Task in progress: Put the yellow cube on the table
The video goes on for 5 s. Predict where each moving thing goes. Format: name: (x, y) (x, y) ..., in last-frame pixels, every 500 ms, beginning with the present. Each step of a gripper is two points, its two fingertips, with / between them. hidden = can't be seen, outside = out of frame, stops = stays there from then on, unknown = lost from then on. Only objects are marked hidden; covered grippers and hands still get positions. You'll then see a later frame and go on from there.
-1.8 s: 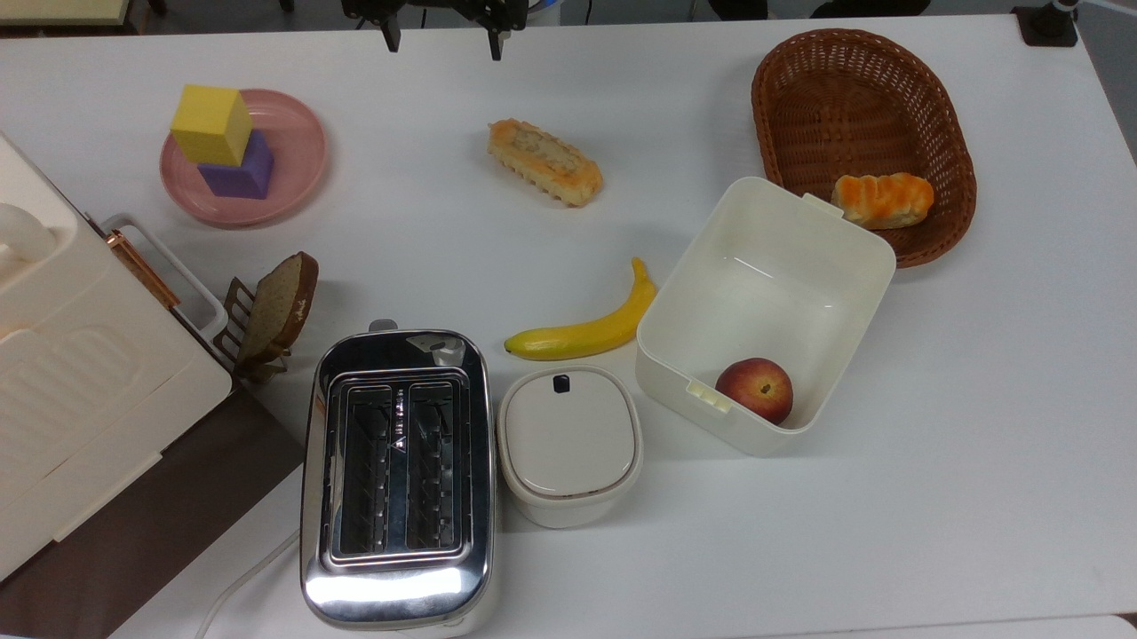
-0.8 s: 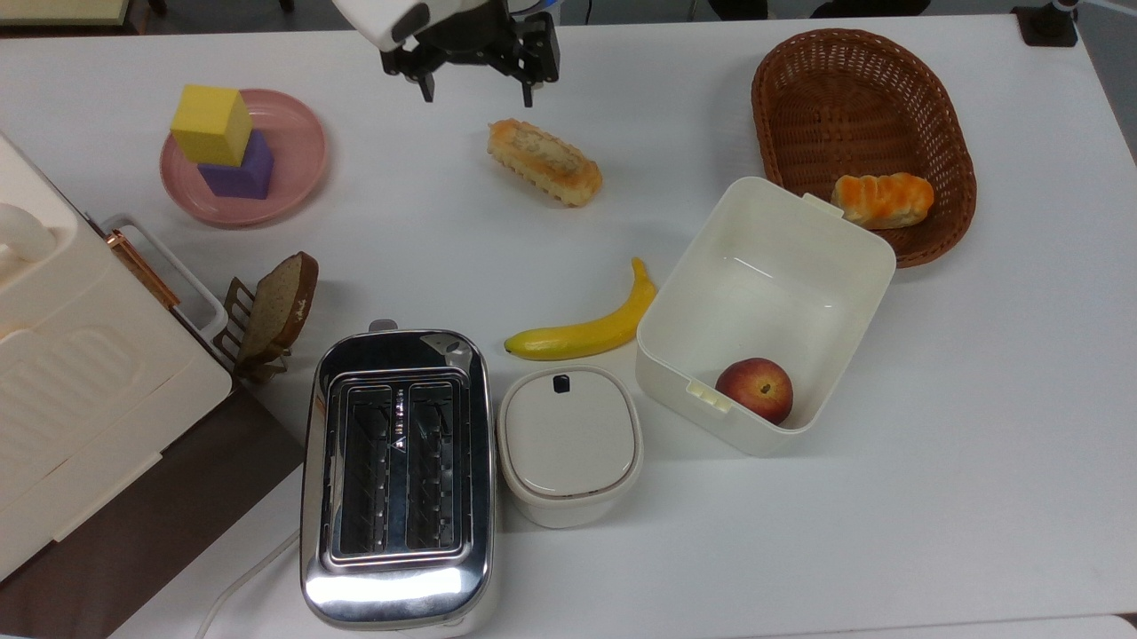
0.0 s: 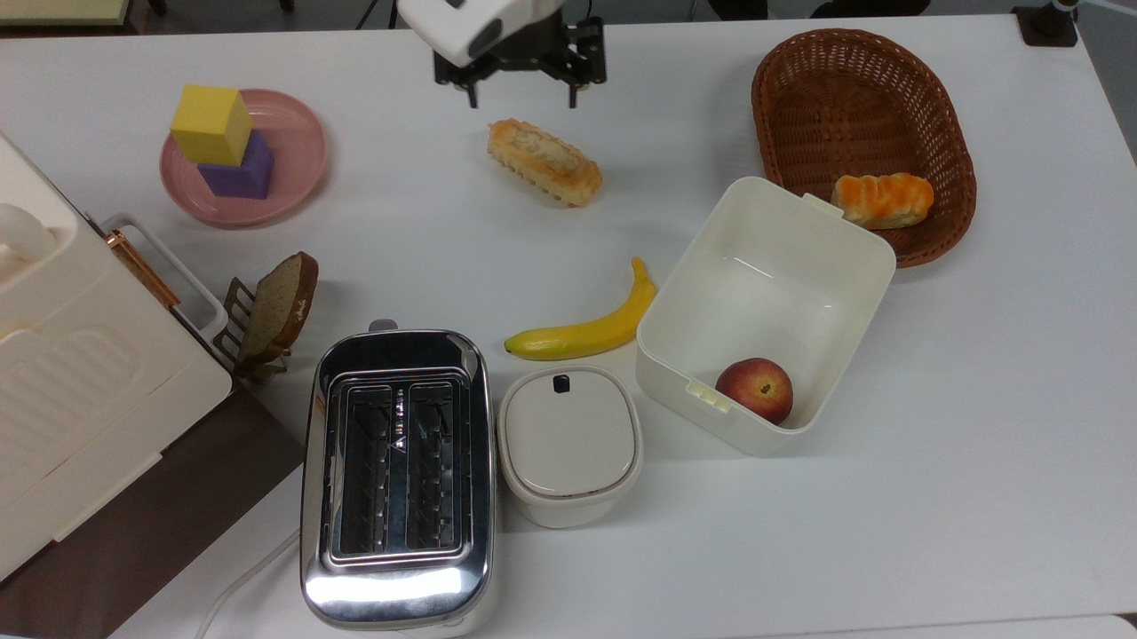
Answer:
gripper: (478, 100)/(568, 100) (322, 55)/(414, 73) (163, 69)/(250, 86) (139, 121)/(220, 135) (145, 124)/(225, 137) (150, 120)/(231, 133) (157, 118)/(237, 130) (149, 112)/(229, 123) (134, 101)/(212, 110) (167, 118)/(246, 122) (177, 125)/(256, 128)

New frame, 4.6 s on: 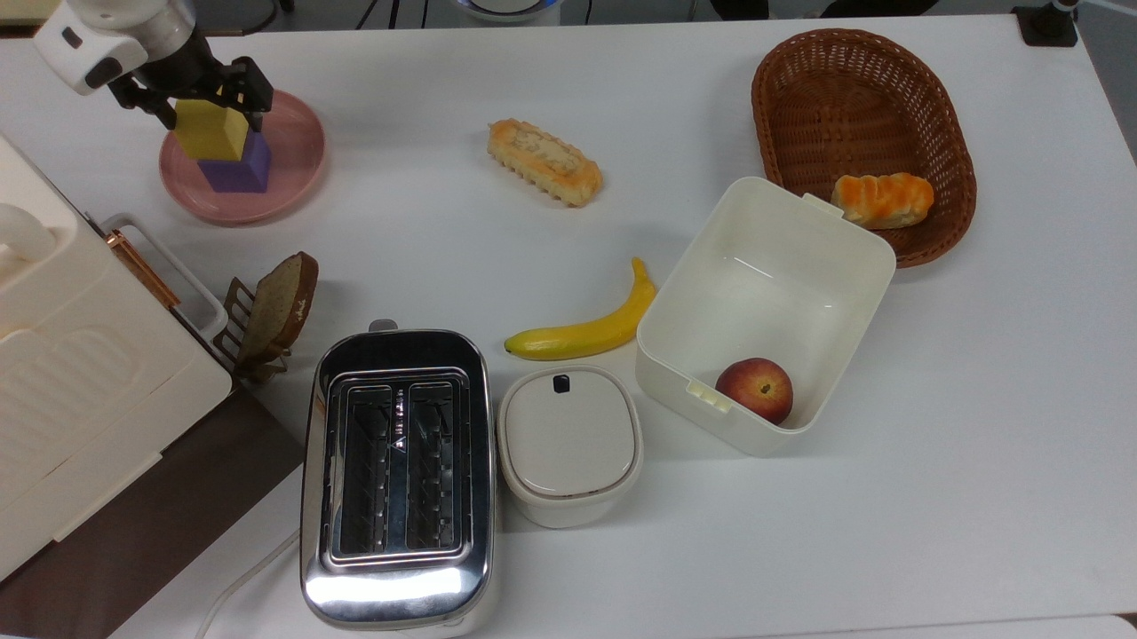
yellow cube: (211, 122) (211, 122) (207, 119) (209, 120) (211, 121) (210, 120) (210, 119) (221, 122) (276, 130) (390, 176) (460, 232)
gripper: (177, 124)/(256, 127) (176, 124)/(255, 127) (169, 120)/(247, 122) (169, 121)/(249, 122) (174, 120)/(253, 119) (167, 103)/(247, 100) (162, 101)/(242, 98) (170, 121)/(240, 119) (195, 107)/(242, 103) (389, 171)/(433, 169) (424, 223)/(495, 224)

